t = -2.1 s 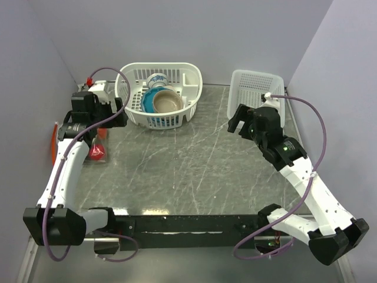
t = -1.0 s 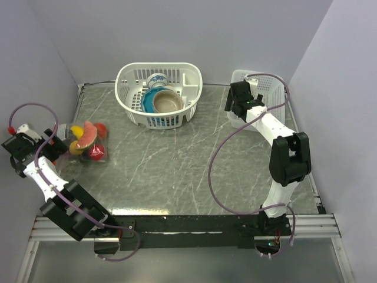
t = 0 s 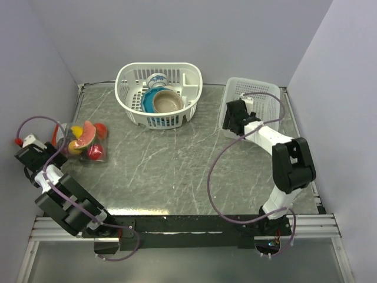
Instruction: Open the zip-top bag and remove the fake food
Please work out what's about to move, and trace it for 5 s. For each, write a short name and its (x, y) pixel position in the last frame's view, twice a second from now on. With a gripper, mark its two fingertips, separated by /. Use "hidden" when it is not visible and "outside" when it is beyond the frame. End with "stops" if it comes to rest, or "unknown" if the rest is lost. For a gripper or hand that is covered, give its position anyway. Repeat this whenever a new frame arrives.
clear zip-top bag of fake food: (80, 143) (83, 139) (84, 152) (125, 159) (147, 165) (154, 167) (154, 170) (152, 171) (164, 165) (170, 168) (158, 179)
white rectangular perforated basket: (250, 109) (248, 114) (248, 115) (248, 117) (247, 123) (246, 134) (245, 139) stops
fake red onion: (66, 150) (72, 146) (76, 145) (123, 149) (146, 156) (154, 158) (156, 160) (155, 160) (163, 157) (165, 161) (153, 172)
robot's left gripper: (54, 162)/(63, 156) (66, 150)/(66, 150) (84, 128)/(84, 128) (122, 133)/(122, 133) (147, 147)/(147, 147) (152, 150)/(152, 150) (150, 151)/(150, 151) (150, 152)/(150, 152) (149, 148)/(151, 161) (156, 130)/(162, 149) (165, 146)/(171, 164)
robot's right gripper: (229, 126)/(244, 129) (219, 135)/(230, 137) (217, 153)/(232, 156) (240, 106)/(253, 113) (236, 150)/(245, 154) (218, 142)/(236, 149) (190, 144)/(200, 138) (186, 149)/(188, 140) (186, 147)/(186, 147) (173, 146)/(174, 145) (168, 154)/(168, 154)

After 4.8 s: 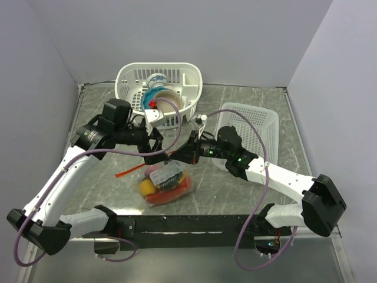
clear zip-top bag of fake food: (159, 182) (156, 174) (153, 168) (174, 210) (179, 227) (180, 230) (180, 230) (180, 230) (179, 230) (178, 229) (163, 196)
fake red onion: (153, 172) hidden hidden (172, 212) (177, 239) (178, 246) (178, 246) (178, 246) (178, 246) (177, 245) (157, 205)
robot's left gripper: (164, 140)/(170, 158) (167, 157)/(168, 160) (166, 157)/(166, 157) (169, 165)/(169, 169) (167, 189)/(163, 206) (173, 186)/(173, 204) (170, 191)/(170, 191) (161, 148)/(163, 154) (167, 156)/(168, 164) (169, 158)/(171, 166) (173, 147)/(174, 157)
robot's right gripper: (170, 156)/(170, 155) (167, 153)/(167, 153) (174, 157)/(180, 146) (184, 164)/(189, 149) (186, 170)/(191, 156) (195, 210)/(199, 198) (194, 211)/(200, 201) (198, 214)/(207, 206) (205, 256)/(215, 245) (205, 249)/(206, 248) (178, 195)/(178, 195)

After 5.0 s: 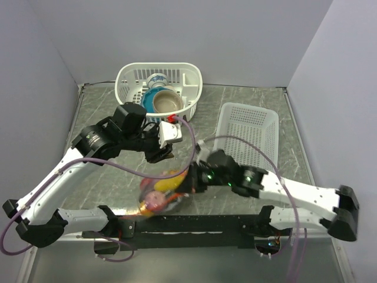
clear zip-top bag of fake food: (161, 192) (151, 183) (160, 169) (163, 165) (164, 164) (163, 164) (159, 163) (160, 164) (163, 160) (163, 165) (162, 173)
fake red onion: (155, 201) (143, 181) hidden hidden hidden hidden hidden hidden hidden hidden hidden
robot's left gripper: (173, 146)/(174, 157) (163, 155)/(163, 166) (160, 162)/(160, 173) (151, 163)/(151, 173) (153, 172)/(152, 181) (160, 166)/(160, 168) (157, 161)/(157, 161) (158, 150)/(158, 150) (163, 153)/(163, 153) (162, 156)/(162, 156) (160, 158)/(160, 158)
robot's right gripper: (176, 192)/(176, 192) (165, 179)/(165, 179) (157, 167)/(157, 167) (164, 163)/(164, 163) (164, 163)/(164, 163) (164, 163)/(164, 163) (172, 145)/(179, 149) (185, 153)/(195, 136) (176, 161)/(184, 138) (171, 158)/(174, 144) (169, 175)/(169, 156)

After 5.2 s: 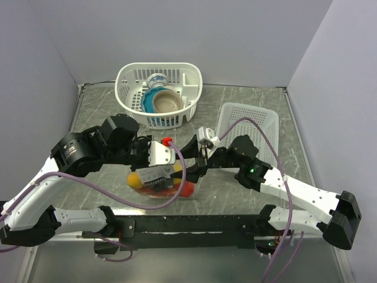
clear zip-top bag of fake food: (161, 177) (164, 175) (167, 175) (171, 175) (169, 178) (170, 177) (169, 178) (171, 170) (174, 156) (167, 147) (156, 135)
fake red onion: hidden hidden hidden hidden hidden hidden (156, 168) (159, 160) (165, 145) (159, 137) (148, 124)
robot's left gripper: (160, 158)/(160, 158) (160, 158)/(160, 158) (160, 159)/(160, 159) (170, 157)/(170, 166) (173, 157)/(172, 165) (174, 156)/(174, 162) (173, 159)/(173, 159) (168, 159)/(168, 160) (143, 140)/(143, 141) (123, 135)/(123, 136) (118, 118)/(118, 118)
robot's right gripper: (170, 175)/(169, 158) (165, 169)/(164, 158) (167, 161)/(167, 161) (167, 160)/(167, 160) (167, 163)/(167, 163) (166, 164)/(166, 164) (166, 164)/(166, 164) (169, 164)/(169, 164) (181, 139)/(181, 139) (176, 134)/(176, 134) (170, 123)/(170, 123)

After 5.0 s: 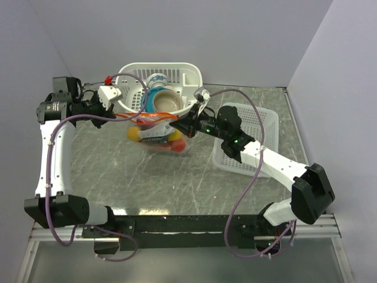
clear zip-top bag of fake food: (156, 133) (165, 159) (167, 176) (167, 177) (167, 177) (166, 180) (164, 183) stops
fake red onion: (147, 123) (159, 155) (164, 182) (169, 192) (168, 192) (171, 193) (176, 192) (177, 191) stops
robot's left gripper: (117, 116)/(117, 116) (138, 156)/(138, 157) (142, 143)/(148, 160) (147, 134)/(156, 146) (158, 135)/(163, 141) (155, 154)/(159, 159) (136, 162)/(136, 162) (130, 150)/(135, 154) (143, 152)/(146, 154) (150, 157)/(153, 160) (153, 162)/(155, 164)
robot's right gripper: (170, 123)/(170, 123) (169, 163)/(181, 153) (181, 188)/(193, 174) (171, 224)/(176, 214) (170, 207)/(179, 199) (178, 201)/(190, 194) (183, 186)/(196, 180) (181, 201)/(197, 189) (184, 202)/(195, 194) (180, 202)/(195, 191) (169, 194)/(185, 182)

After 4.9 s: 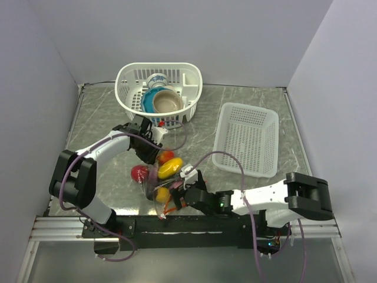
clear zip-top bag of fake food: (162, 183) (161, 183) (157, 180) (155, 178) (155, 178) (155, 179) (156, 180) (157, 180) stops
fake red onion: (177, 189) hidden (187, 171) (211, 152) (237, 142) hidden (248, 135) (246, 126) stops
robot's left gripper: (152, 161)/(155, 164) (153, 164)/(153, 164) (138, 162)/(138, 162) (134, 160)/(134, 160) (129, 149)/(140, 155) (124, 161)/(135, 165) (138, 162)/(138, 162) (134, 152)/(134, 152) (129, 160)/(136, 163) (141, 164)/(148, 167) (147, 167)/(147, 167)
robot's right gripper: (172, 194)/(189, 182) (166, 194)/(182, 184) (170, 189)/(185, 179) (217, 140)/(234, 142) (229, 140)/(248, 146) (197, 157)/(214, 154) (182, 187)/(197, 179) (185, 197)/(198, 188) (184, 200)/(198, 192) (178, 198)/(192, 190) (169, 199)/(185, 189)

